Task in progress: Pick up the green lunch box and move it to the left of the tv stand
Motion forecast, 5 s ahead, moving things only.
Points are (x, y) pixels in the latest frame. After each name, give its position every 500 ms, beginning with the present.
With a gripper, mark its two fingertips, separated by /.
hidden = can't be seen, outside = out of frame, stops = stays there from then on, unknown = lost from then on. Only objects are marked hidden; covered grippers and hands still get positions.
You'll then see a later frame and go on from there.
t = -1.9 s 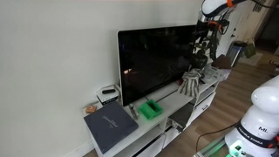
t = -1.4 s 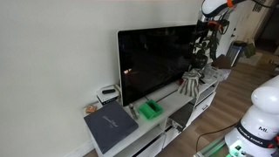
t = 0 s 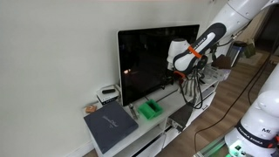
green lunch box: (150, 109) (150, 109) (150, 109) (150, 109) (150, 109) (150, 109) (150, 109) (150, 109) (151, 109) (155, 106) (166, 99)
gripper: (172, 84)/(164, 88) (169, 88)/(161, 92) (169, 88)/(160, 93) (166, 96)/(158, 101) (161, 102)/(152, 107) (157, 103)/(149, 108) (153, 106)/(148, 109) (152, 107)/(148, 109) (150, 108)/(149, 109) (154, 105)/(153, 106) (165, 96)/(164, 97)

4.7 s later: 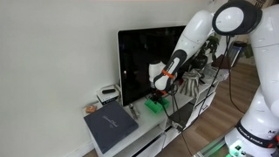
green lunch box: (157, 104) (170, 96) (183, 87) (185, 86) (185, 86) (185, 87) (182, 91) (180, 94) (180, 93) (183, 93) (183, 93)
gripper: (157, 103)/(155, 103) (169, 92)/(169, 92) (182, 85)/(182, 85) (185, 84)/(184, 85) (185, 84)/(184, 85) (185, 85)/(184, 86) (183, 92)/(182, 92) (180, 93)/(179, 94) (180, 92)/(180, 92) (183, 91)/(183, 92) (184, 91)/(184, 91)

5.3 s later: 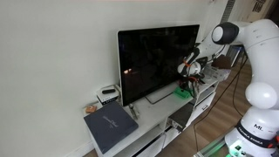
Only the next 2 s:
gripper: (183, 91)/(183, 91) (183, 91)/(181, 93) (181, 88)/(177, 91) (182, 85)/(178, 88) (188, 79)/(183, 83)

